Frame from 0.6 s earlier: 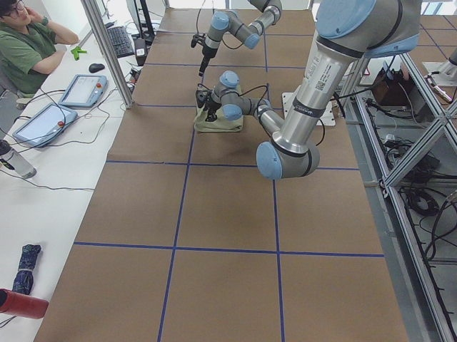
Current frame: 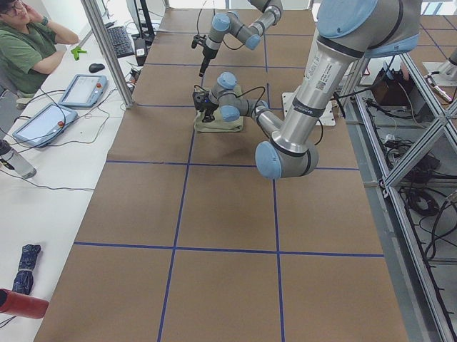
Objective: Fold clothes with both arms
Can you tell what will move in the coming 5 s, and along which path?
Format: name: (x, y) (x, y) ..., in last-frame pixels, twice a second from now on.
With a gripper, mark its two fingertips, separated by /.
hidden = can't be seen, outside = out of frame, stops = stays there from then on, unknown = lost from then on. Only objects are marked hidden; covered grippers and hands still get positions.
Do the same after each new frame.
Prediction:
robot's left gripper: (203, 122)/(201, 112) (201, 122)/(199, 113) (200, 121)/(200, 119) (194, 121)/(194, 121) (188, 124)/(188, 124) (185, 128)/(186, 123) (175, 142)/(184, 129) (152, 186)/(169, 174) (161, 235)/(179, 217) (174, 257)/(188, 233) (190, 259)/(201, 234)
robot's right gripper: (201, 77)/(205, 68) (201, 77)/(205, 68) (201, 77)/(205, 68) (201, 77)/(205, 68) (201, 77)/(205, 68) (200, 75)/(203, 67) (196, 55)/(197, 47) (206, 23)/(203, 15) (223, 5)/outside (231, 6)/outside (230, 6)/outside

